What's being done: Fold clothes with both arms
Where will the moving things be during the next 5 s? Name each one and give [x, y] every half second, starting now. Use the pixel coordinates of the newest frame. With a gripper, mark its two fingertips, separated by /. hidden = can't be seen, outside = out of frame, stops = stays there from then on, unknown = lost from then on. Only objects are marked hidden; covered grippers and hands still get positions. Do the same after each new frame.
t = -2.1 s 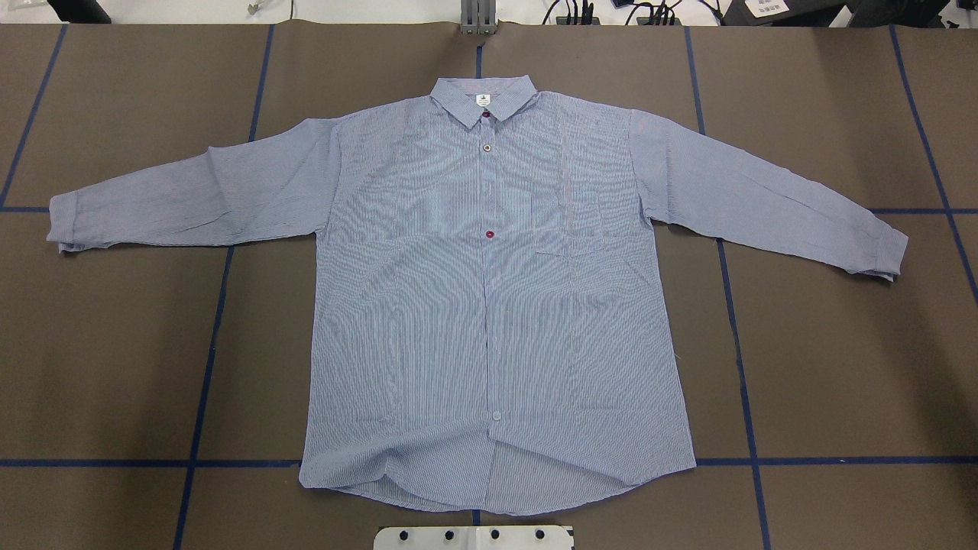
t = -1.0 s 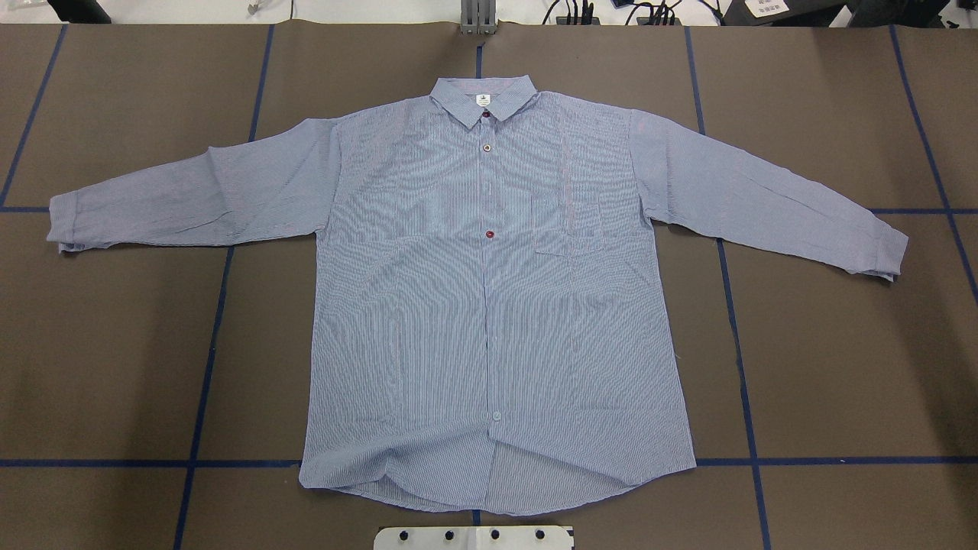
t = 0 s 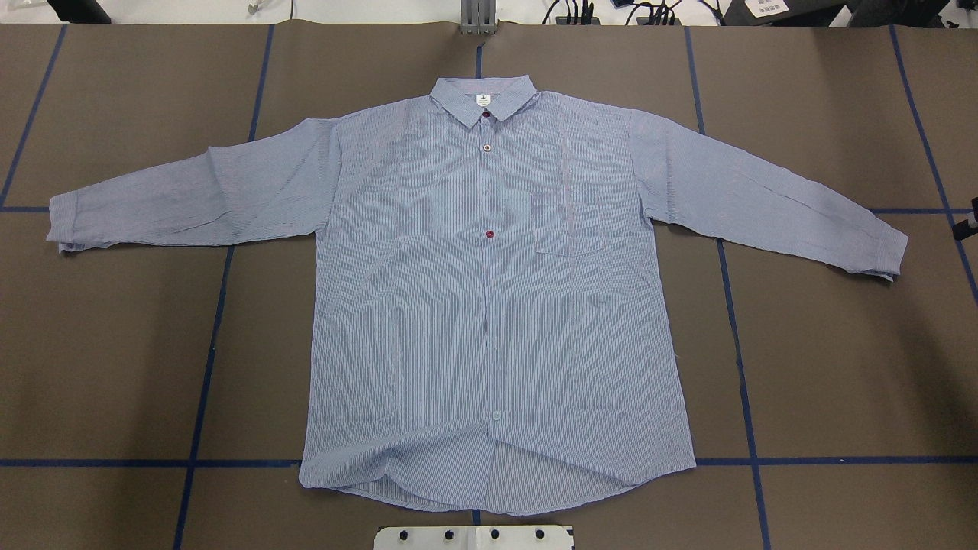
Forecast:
light blue striped shirt: [487, 280] [487, 280] [487, 280] [487, 280] [487, 280] [487, 280] [487, 280] [486, 280] [479, 280] [464, 284] [452, 289]
robot's right gripper: [948, 235]/outside [894, 235]/[943, 257] [866, 249]/[910, 274] [866, 250]/[909, 276] [860, 254]/[903, 278] [861, 258]/[900, 280] [870, 266]/[891, 278] [870, 259]/[872, 260] [795, 198]/[798, 199] [643, 166]/[645, 167] [522, 157]/[525, 159]

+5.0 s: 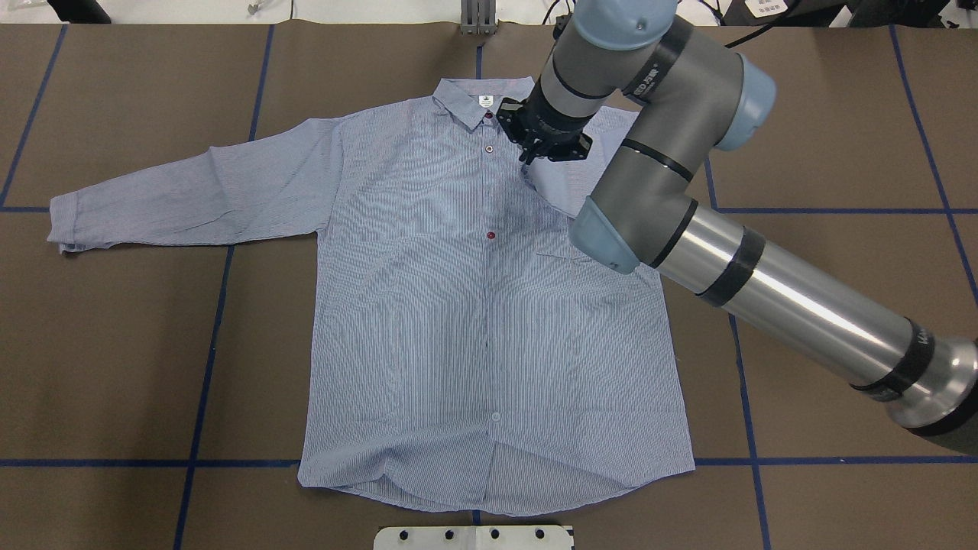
robot's left gripper: outside outside outside outside outside outside outside/[21, 181] [22, 201]/[63, 200] [37, 204]/[71, 202] [43, 209]/[70, 207] [47, 213]/[72, 212]
robot's right gripper: [524, 157]/[527, 158] [453, 166]/[456, 168] [431, 173]/[434, 174] [420, 179]/[425, 180] [396, 164]/[435, 184] [396, 157]/[448, 187] [449, 171]/[501, 201] [465, 173]/[516, 202] [470, 174]/[521, 203] stops

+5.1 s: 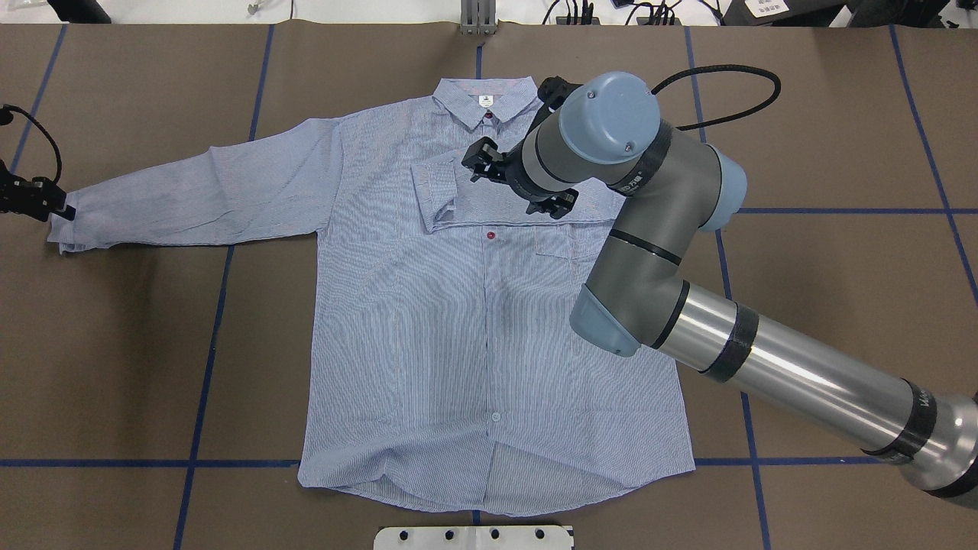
light blue striped shirt: [451, 290] [451, 290] [454, 291] [457, 292] [472, 296] [486, 300] [492, 302] stops
robot's left gripper: [48, 215]/[73, 214] [55, 218]/[71, 217] [68, 213]/[68, 213] [108, 189]/[108, 189] [229, 131]/[229, 130] [353, 87]/[353, 87] [484, 41]/[484, 40] [529, 40]/[529, 39] [553, 76]/[553, 75] [590, 113]/[595, 106] [599, 132]/[618, 106]
robot's right gripper: [477, 177]/[528, 206] [488, 176]/[539, 206] [494, 167]/[544, 198] [553, 150]/[604, 180] [642, 131]/[694, 157] [674, 115]/[726, 143] [686, 111]/[737, 140] [690, 112]/[741, 141] [697, 115]/[748, 144] [766, 133]/[817, 158] [791, 144]/[843, 168]

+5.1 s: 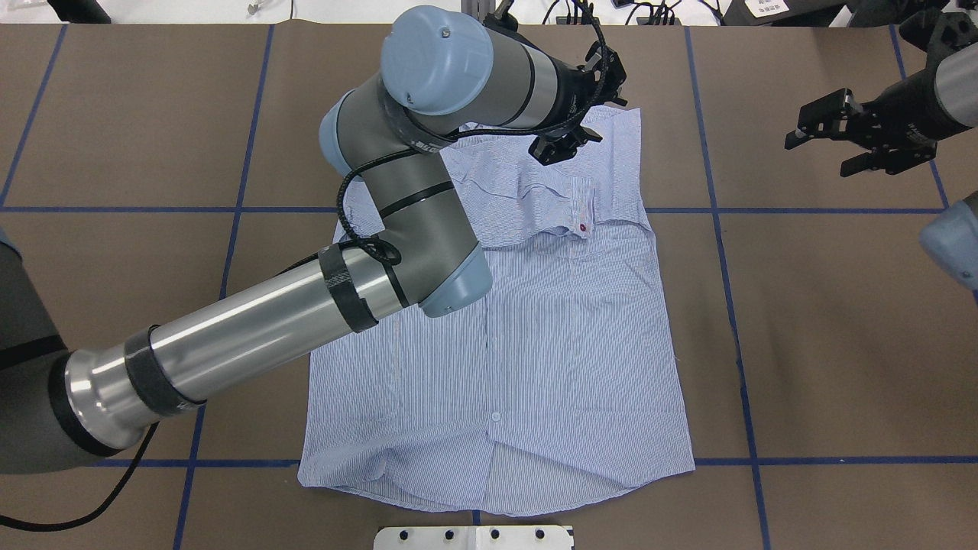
robot's left gripper: [595, 136]/[617, 104] [501, 169]/[528, 140] [412, 177]/[439, 155] [398, 181]/[426, 160] stops
robot's right gripper: [785, 146]/[837, 172] [682, 207]/[730, 244] [633, 345]/[676, 388] [651, 424]/[692, 463] [661, 437]/[701, 475] [661, 440]/[700, 476] [661, 443]/[699, 478] [663, 435]/[699, 470] stops

